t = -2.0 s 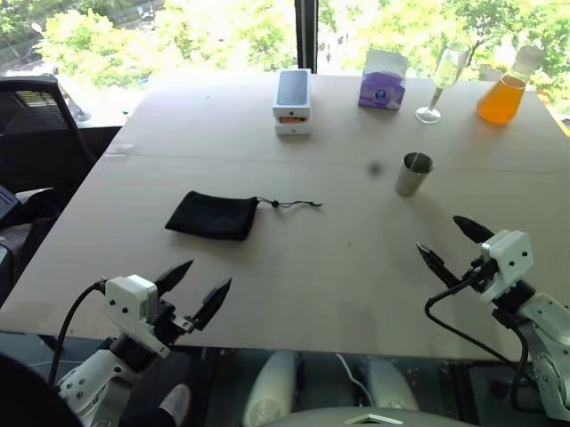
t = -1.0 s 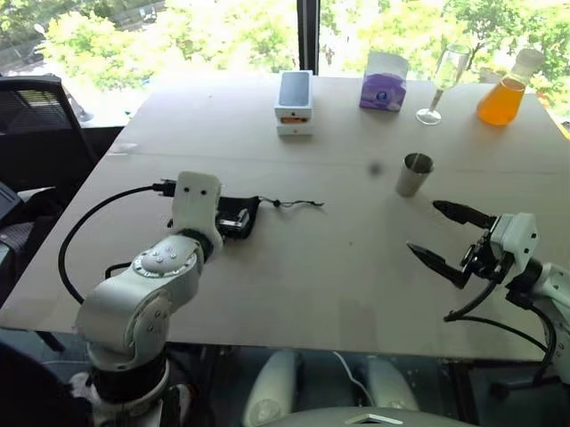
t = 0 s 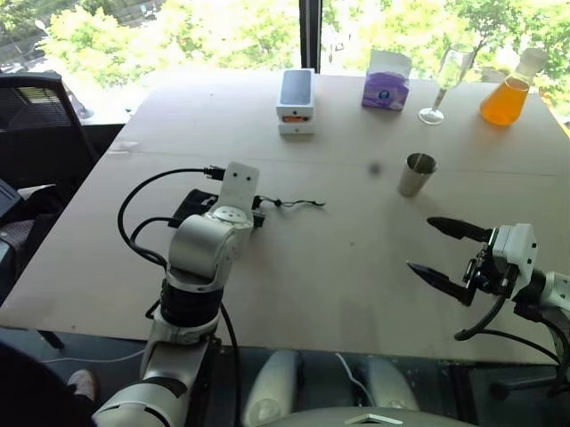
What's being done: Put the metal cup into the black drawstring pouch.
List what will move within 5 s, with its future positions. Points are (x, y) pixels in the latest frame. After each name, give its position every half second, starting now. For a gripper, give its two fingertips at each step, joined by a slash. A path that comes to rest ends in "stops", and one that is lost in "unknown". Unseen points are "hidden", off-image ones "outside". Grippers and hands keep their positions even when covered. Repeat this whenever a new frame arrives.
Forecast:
black drawstring pouch: (214, 216) (203, 212) (201, 209) (225, 205) (253, 206) (256, 206) (258, 206) (265, 206) (270, 208) (271, 208) (278, 197)
metal cup: (414, 174) (414, 174) (414, 174) (414, 174) (414, 174) (414, 174) (397, 184) (359, 207) (321, 207) (316, 211) (308, 208)
left gripper: (224, 213)/(249, 223) (221, 215)/(240, 224) (224, 214)/(235, 221) (247, 207)/(252, 211) (272, 209)/(276, 213) (276, 209)/(280, 213) (279, 210)/(282, 214) (282, 211)/(286, 215) (285, 211)/(289, 215) (288, 210)/(292, 215) (306, 195)/(309, 200)
right gripper: (427, 220)/(406, 262) (427, 222)/(406, 264) (427, 220)/(404, 260) (428, 196)/(401, 229) (436, 163)/(415, 185) (420, 162)/(404, 188) (395, 175)/(382, 194) (354, 199)/(345, 212) (318, 197)/(310, 205) (313, 202)/(304, 212) (306, 201)/(298, 213)

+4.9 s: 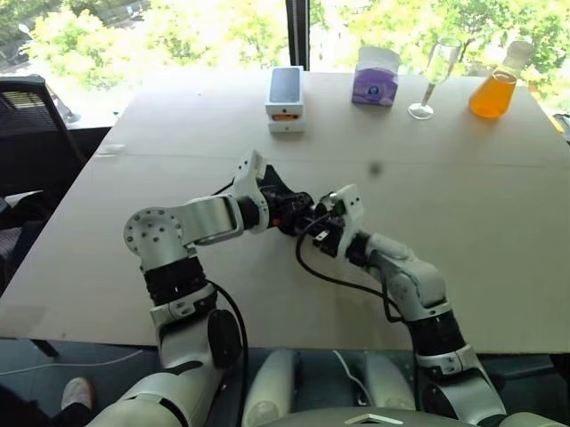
black drawstring pouch: (278, 199) (280, 186) (275, 169) (280, 172) (284, 175) (282, 188) (280, 219) (278, 231) (274, 229) (260, 228) (250, 231)
metal cup: (309, 211) (305, 197) hidden hidden hidden hidden hidden hidden hidden hidden hidden
left gripper: (305, 197)/(309, 202) (307, 186)/(311, 190) (300, 161)/(304, 165) (306, 161)/(310, 166) (312, 162)/(316, 166) (309, 173)/(313, 178) (300, 204)/(304, 208) (298, 217)/(301, 221) (292, 215)/(296, 220) (275, 213)/(278, 217) (257, 219)/(261, 223)
right gripper: (306, 203)/(297, 215) (306, 191)/(298, 204) (288, 168)/(278, 181) (289, 168)/(279, 181) (290, 168)/(280, 181) (282, 179)/(274, 191) (277, 209)/(270, 223) (284, 216)/(276, 234) (305, 206)/(295, 231) (327, 196)/(314, 224) (320, 207)/(312, 232)

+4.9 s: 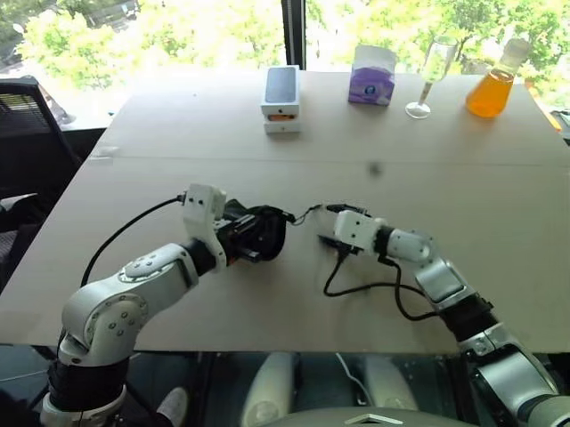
black drawstring pouch: (250, 230) (248, 233) (247, 234) (243, 234) (240, 232) (236, 234) (243, 227) (269, 216) (285, 211) stops
left gripper: (258, 217)/(262, 222) (254, 227)/(257, 231) (251, 235)/(254, 240) (245, 234)/(248, 238) (237, 226)/(240, 230) (232, 227)/(236, 232) (243, 215)/(250, 220) (268, 158)/(295, 169) (288, 124)/(327, 139) (289, 128)/(327, 147) (289, 132)/(327, 154)
right gripper: (325, 207)/(317, 236) (298, 204)/(294, 216) (306, 202)/(301, 212) (299, 203)/(293, 219) (282, 204)/(274, 233) (280, 203)/(276, 220) (294, 169)/(295, 175) (304, 119)/(303, 126) (305, 96)/(303, 103) (302, 93)/(301, 100) (299, 90)/(298, 97)

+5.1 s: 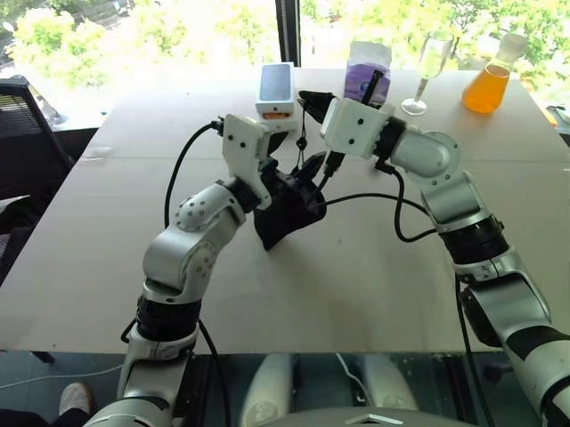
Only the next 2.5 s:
black drawstring pouch: (288, 208) (288, 208) (282, 215) (273, 223) stops
left gripper: (289, 131)/(326, 152) (304, 136)/(319, 143) (306, 163)/(315, 167) (305, 194)/(312, 199) (281, 200)/(294, 204) (215, 177)/(244, 181)
right gripper: (299, 92)/(297, 99) (298, 95)/(297, 103) (328, 111)/(328, 118) (366, 129)/(366, 135) (388, 165)/(383, 177) (402, 206)/(384, 231)

